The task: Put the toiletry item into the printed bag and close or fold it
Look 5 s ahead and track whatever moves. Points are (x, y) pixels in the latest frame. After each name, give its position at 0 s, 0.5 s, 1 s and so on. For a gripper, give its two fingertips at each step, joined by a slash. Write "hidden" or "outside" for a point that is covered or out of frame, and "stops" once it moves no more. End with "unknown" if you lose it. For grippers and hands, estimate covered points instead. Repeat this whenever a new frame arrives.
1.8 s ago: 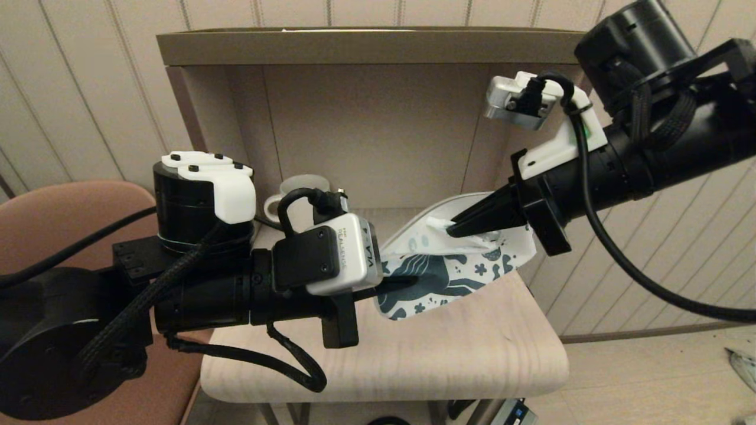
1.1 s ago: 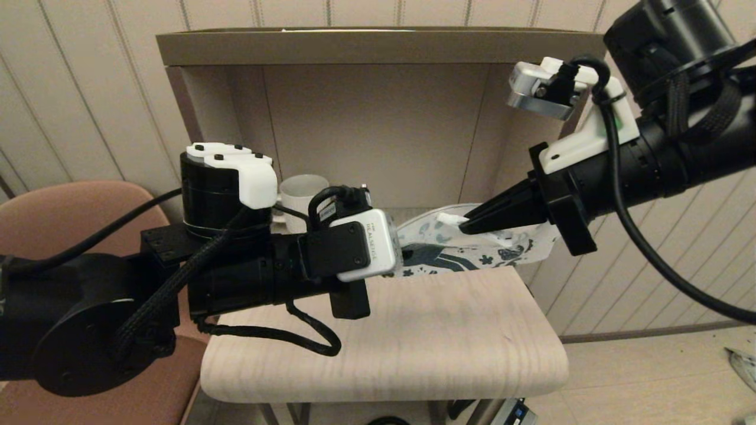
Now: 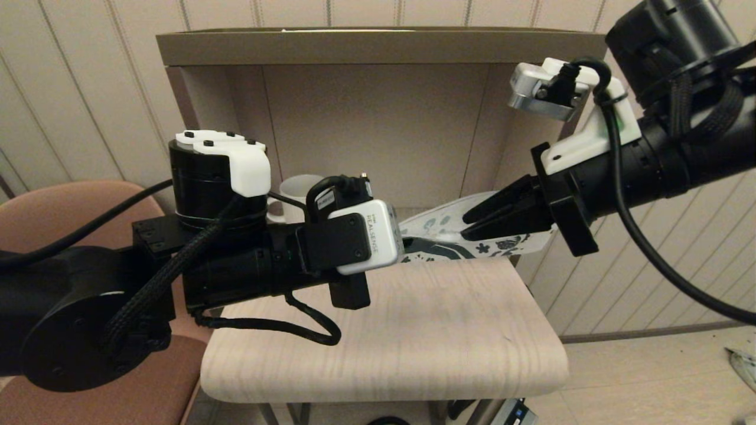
white zip bag with horse print: (471, 229) (466, 239) (440, 254) (416, 236) (413, 214) (416, 210) (423, 210) stops
robot's left gripper: (410, 228)/(410, 230) (409, 236)/(409, 238) (387, 244)/(387, 246) (364, 236)/(364, 237) (359, 216)/(359, 217) stops
robot's right gripper: (460, 233)/(461, 222) (462, 213)/(462, 211) (496, 198)/(496, 196) (523, 198)/(523, 197) (547, 200)/(547, 198) (576, 200)/(576, 200) (564, 206)/(564, 206) (552, 202)/(552, 201) (548, 203)/(548, 202) (545, 204)/(543, 197) (541, 200)/(541, 199)

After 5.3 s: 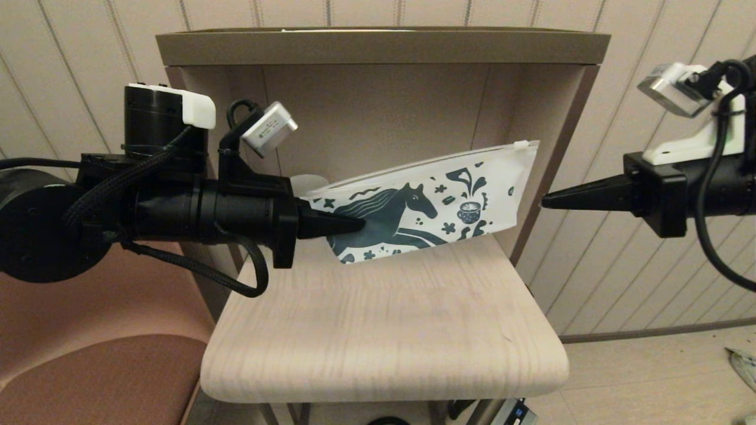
white zip bag with horse print: (425, 203) (426, 207) (426, 210) (428, 212) (433, 212) (436, 215) (436, 219) (435, 220) (432, 220) stops
robot's left gripper: (362, 214)/(362, 215) (361, 214)/(362, 215) (363, 218)/(363, 219) (368, 224)/(368, 225) (368, 222)/(369, 222) (368, 228)/(369, 229) (368, 232)/(368, 233) stops
robot's right gripper: (541, 201)/(541, 200) (541, 209)/(539, 192) (523, 210)/(518, 185) (507, 213)/(496, 186) (505, 225)/(491, 193) (507, 222)/(492, 188) (501, 231)/(494, 192) (486, 232)/(485, 190) (484, 232)/(483, 190) (484, 223)/(483, 196) (491, 209)/(491, 207)

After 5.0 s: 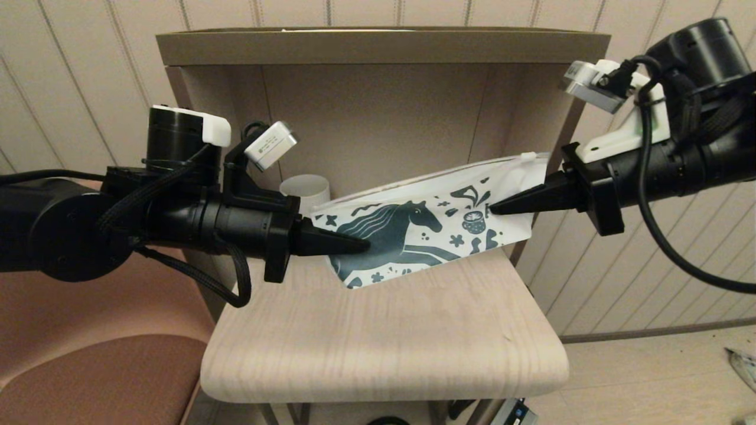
white zip bag with horse print: (429, 221) (433, 225) (437, 233) (432, 246) (412, 266) (409, 287) (403, 290) (376, 294) (340, 301) (316, 305) (301, 305)
robot's left gripper: (368, 236)/(368, 237) (368, 239)/(368, 240) (364, 230)/(372, 250) (362, 220)/(374, 252) (361, 214)/(374, 250) (345, 201)/(346, 203) (344, 201)/(344, 202) (348, 202)/(352, 213) (351, 193)/(361, 220) (354, 196)/(367, 230) (356, 190)/(379, 219)
robot's right gripper: (491, 209)/(491, 207) (493, 215)/(492, 213) (493, 217)/(492, 215) (490, 224)/(490, 222) (467, 235)/(467, 233) (463, 258)/(463, 257) (461, 260)/(461, 258) (434, 258)/(434, 257) (405, 267)/(405, 265) (385, 267)/(385, 266) (366, 273)/(366, 272)

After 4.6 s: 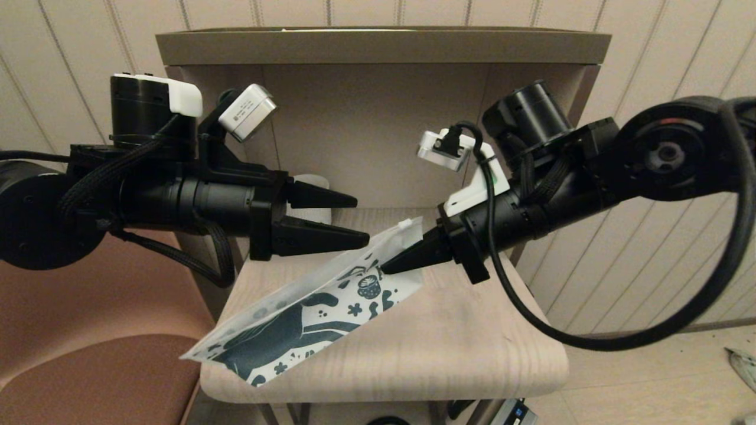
white zip bag with horse print: (312, 306) (299, 305) (296, 299) (295, 289) (294, 285) (293, 286) (292, 287) (292, 285) (293, 274) (310, 281) (338, 282)
robot's left gripper: (355, 195)/(369, 229) (358, 191)/(382, 220) (360, 191)/(385, 221) (355, 181)/(386, 211) (358, 185)/(388, 217) (358, 186)/(389, 217) (361, 189)/(392, 222) (369, 198)/(384, 214) (376, 207)/(377, 208) stops
robot's right gripper: (380, 271)/(380, 269) (364, 272)/(365, 271) (359, 266)/(360, 265) (359, 264)/(359, 263) (357, 257)/(358, 256) (356, 260)/(357, 259) (355, 261)/(356, 260) (356, 260)/(356, 259) (355, 263)/(356, 262) (367, 264)/(368, 263) (394, 249)/(395, 248)

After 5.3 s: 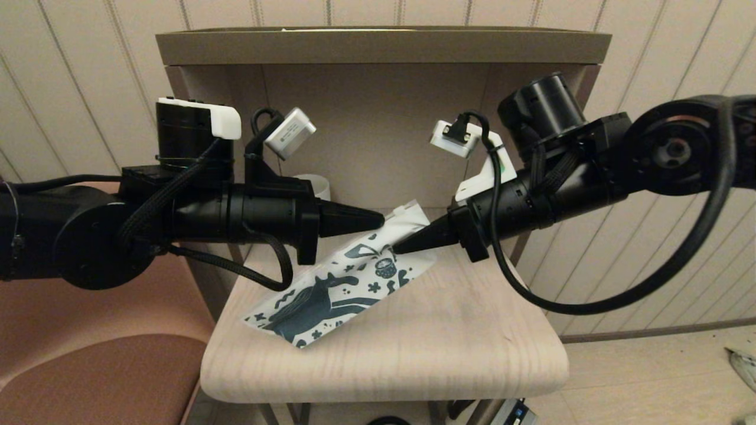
white zip bag with horse print: (341, 279) (335, 280) (325, 296) (324, 297) (323, 297) (322, 295) (322, 287) (321, 285) (323, 307) (334, 305) (339, 296)
robot's left gripper: (377, 210)/(378, 211) (371, 203)/(384, 219) (367, 197)/(391, 223) (366, 195)/(393, 226) (366, 197)/(395, 229) (367, 198)/(394, 229) (377, 210)/(381, 214) (379, 212)/(379, 213) (382, 211)/(382, 212) (378, 211)/(378, 211) (373, 210)/(374, 211)
robot's right gripper: (393, 250)/(394, 249) (390, 252)/(391, 251) (377, 269)/(378, 268) (373, 270)/(374, 269) (374, 270)/(374, 268) (374, 269)/(375, 267) (373, 270)/(374, 269) (373, 272)/(374, 270) (375, 285)/(375, 283) (392, 278)/(392, 276) (394, 273)/(394, 271)

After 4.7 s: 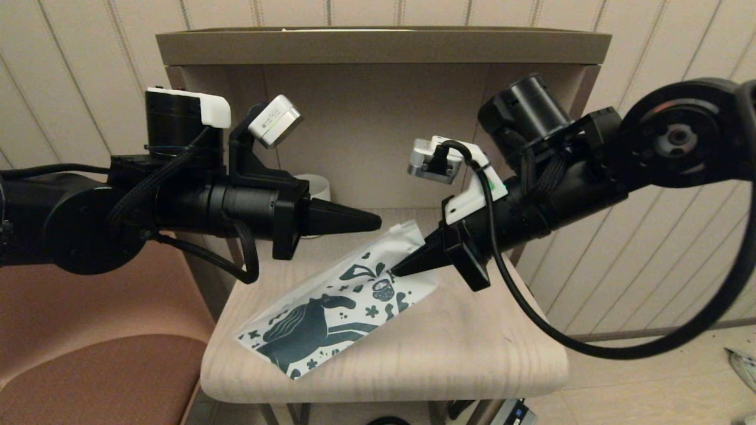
white zip bag with horse print: (338, 301) (340, 293) (341, 286) (334, 286) (326, 286) (320, 283) (317, 276) (315, 274) stops
robot's left gripper: (378, 212)/(379, 213) (371, 208)/(371, 209) (364, 198)/(364, 199) (359, 185)/(364, 196) (357, 180)/(368, 201) (354, 181)/(373, 203) (354, 183)/(375, 207) (353, 182)/(377, 206) (353, 184)/(377, 209) (353, 185)/(378, 212) (355, 180)/(386, 210)
robot's right gripper: (390, 273)/(391, 271) (394, 270)/(394, 268) (394, 255)/(394, 253) (389, 257)/(390, 255) (372, 257)/(373, 255) (363, 253)/(364, 251) (362, 246)/(363, 244) stops

